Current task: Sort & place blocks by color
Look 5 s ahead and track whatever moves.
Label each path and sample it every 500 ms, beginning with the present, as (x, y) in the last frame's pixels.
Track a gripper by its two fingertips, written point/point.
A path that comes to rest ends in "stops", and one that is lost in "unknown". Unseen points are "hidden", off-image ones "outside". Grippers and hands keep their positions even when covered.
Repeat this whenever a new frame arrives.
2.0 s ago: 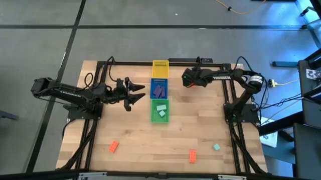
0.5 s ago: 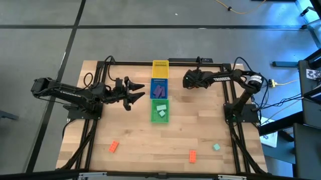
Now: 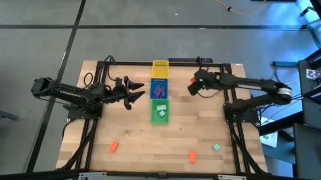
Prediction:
orange toy brick: (194, 80) (189, 83) (185, 84) (184, 83) (175, 76) (164, 66) hidden hidden (162, 73) stops
robot's right gripper: (192, 85)/(195, 82) (185, 86)/(186, 82) (183, 87)/(184, 83) (183, 87)/(184, 83) (173, 81)/(175, 77) (159, 67)/(163, 65) (161, 73)/(165, 73) (160, 73)/(166, 73) (163, 71)/(168, 69) (179, 94)/(180, 90) (183, 102)/(182, 96)

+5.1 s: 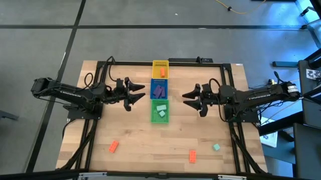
orange toy brick: (113, 147) (113, 147) (113, 147) hidden hidden hidden hidden (140, 99) (147, 91) (155, 86) (158, 85)
robot's left gripper: (145, 87)/(145, 93) (141, 100)/(143, 106) (117, 132)/(123, 136) (111, 143)/(118, 146) (112, 143)/(118, 146) (112, 143)/(118, 146) (118, 139)/(122, 142) (136, 109)/(139, 112) (149, 85)/(151, 89) (159, 83)/(161, 87) (160, 81)/(161, 85)

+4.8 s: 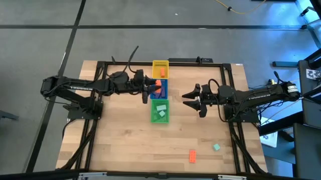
orange toy brick: (158, 86) (159, 84) (162, 88) (165, 91) (165, 91) (165, 91) (168, 92) (168, 92) (170, 93) (181, 93) (176, 81)
robot's left gripper: (160, 82)/(161, 86) (161, 80)/(161, 84) (167, 85)/(167, 88) (168, 87)/(167, 91) (168, 87)/(167, 91) (168, 88)/(167, 92) (170, 89)/(170, 92) (170, 89)/(170, 93) (168, 87)/(168, 92) (156, 87)/(156, 92) (148, 89)/(148, 93)
robot's right gripper: (183, 103)/(182, 96) (183, 100)/(182, 94) (172, 97)/(172, 91) (170, 98)/(171, 89) (165, 99)/(165, 90) (164, 100)/(165, 91) (164, 99)/(165, 92) (164, 97)/(165, 93) (166, 98)/(167, 94) (177, 97)/(178, 93) (179, 95)/(179, 92)

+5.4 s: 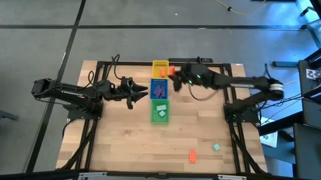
orange toy brick: (172, 71) (166, 70) (166, 70) (166, 70) (166, 70) hidden hidden (161, 71) stops
robot's right gripper: (168, 76)/(171, 73) (160, 71)/(164, 70) (161, 72)/(165, 72) (162, 71)/(165, 72) (162, 71)/(165, 71) (161, 70)/(165, 70) (160, 70)/(165, 70) (163, 64)/(168, 61) (181, 87)/(182, 82) (184, 93)/(183, 88) (184, 93)/(183, 88)

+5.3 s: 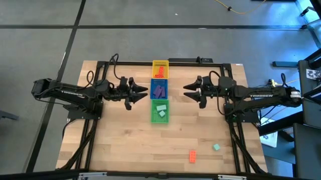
robot's right gripper: (184, 94)/(183, 88) (184, 95)/(183, 89) (186, 108)/(184, 107) (196, 147)/(201, 145) (193, 155)/(200, 156) (191, 155)/(197, 156) (190, 153)/(197, 154) stops

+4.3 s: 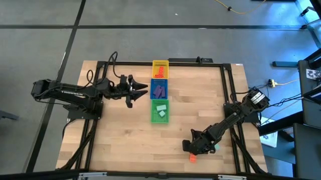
orange toy brick: (193, 156) (194, 156) (192, 149) (185, 129) (175, 104) (171, 95) (170, 93) (169, 91) hidden hidden hidden
robot's left gripper: (148, 86)/(148, 91) (148, 86)/(148, 91) (148, 86)/(148, 91) (148, 86)/(148, 91) (147, 85)/(147, 90) (147, 85)/(147, 90) (147, 85)/(147, 90) (144, 80)/(143, 85) stops
robot's right gripper: (190, 152)/(197, 153) (191, 153)/(196, 153) (191, 152)/(195, 151) (183, 125)/(185, 123) (172, 98)/(172, 95) (172, 93)/(171, 90) (172, 93)/(171, 90) (166, 84)/(167, 81) (161, 64)/(164, 62) (160, 68)/(165, 67) (162, 62)/(166, 60)

